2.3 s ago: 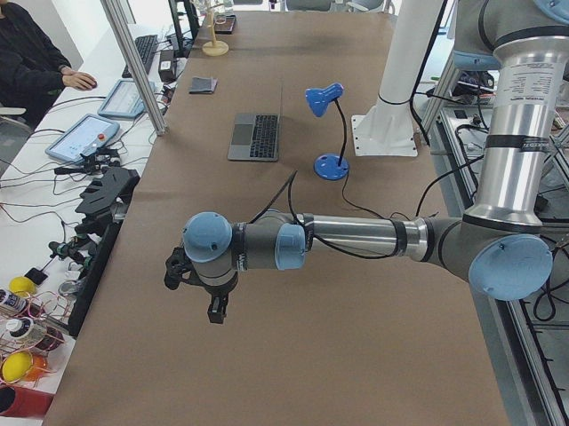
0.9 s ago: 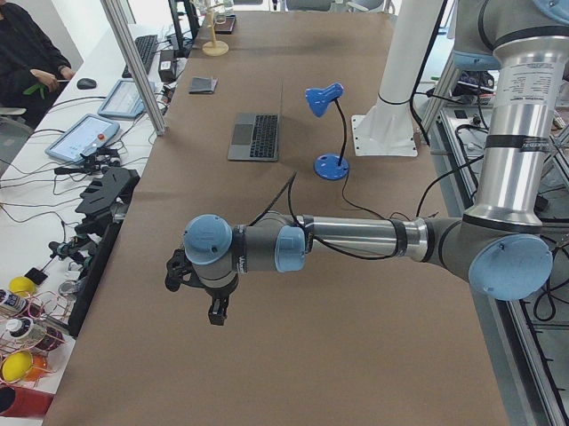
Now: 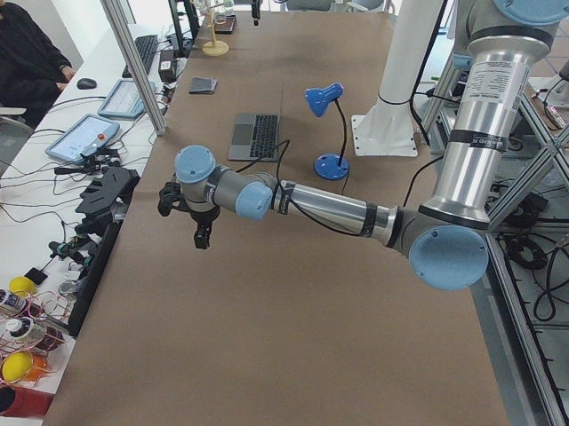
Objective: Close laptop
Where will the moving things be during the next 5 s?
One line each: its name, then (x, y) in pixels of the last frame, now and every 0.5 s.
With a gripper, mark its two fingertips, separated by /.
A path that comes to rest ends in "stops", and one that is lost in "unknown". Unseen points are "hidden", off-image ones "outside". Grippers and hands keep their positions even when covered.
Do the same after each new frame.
left gripper: (201, 248)/(202, 246) (234, 210)/(235, 207) (262, 180)/(262, 177) (274, 172)/(274, 169) (284, 163)/(284, 160) (287, 148)/(287, 145) (287, 136)/(287, 133) (272, 133)/(272, 130) (257, 130)/(257, 127) (251, 135)/(251, 132) (245, 141)/(245, 138)
right gripper: (256, 26)/(256, 24) (265, 46)/(265, 44) (274, 63)/(275, 61) (286, 70)/(286, 68) (295, 77)/(295, 75) (296, 85)/(296, 83) (295, 91)/(295, 89) (280, 91)/(280, 89) (266, 91)/(266, 89) (256, 97)/(256, 95) (248, 104)/(248, 102)

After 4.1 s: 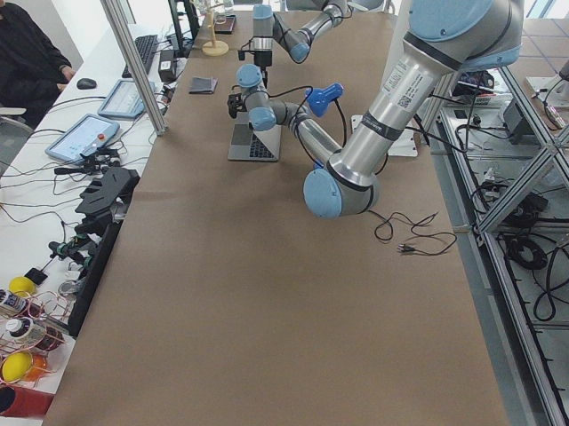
left gripper: (255, 130)/(255, 127) (250, 135)/(250, 133) (245, 141)/(245, 138) (241, 148)/(241, 145) (240, 152)/(240, 149) (239, 146)/(239, 143) (238, 140)/(238, 137) (225, 179)/(225, 176) (210, 222)/(211, 218) (210, 257)/(211, 254) (213, 281)/(214, 277)
right gripper: (264, 91)/(264, 89) (256, 98)/(256, 96) (247, 105)/(247, 103) (241, 110)/(241, 108) (238, 109)/(238, 107) (233, 97)/(233, 95) (229, 84)/(229, 83) (238, 59)/(238, 58) (249, 33)/(249, 32) (263, 19)/(263, 18) (273, 16)/(273, 14)

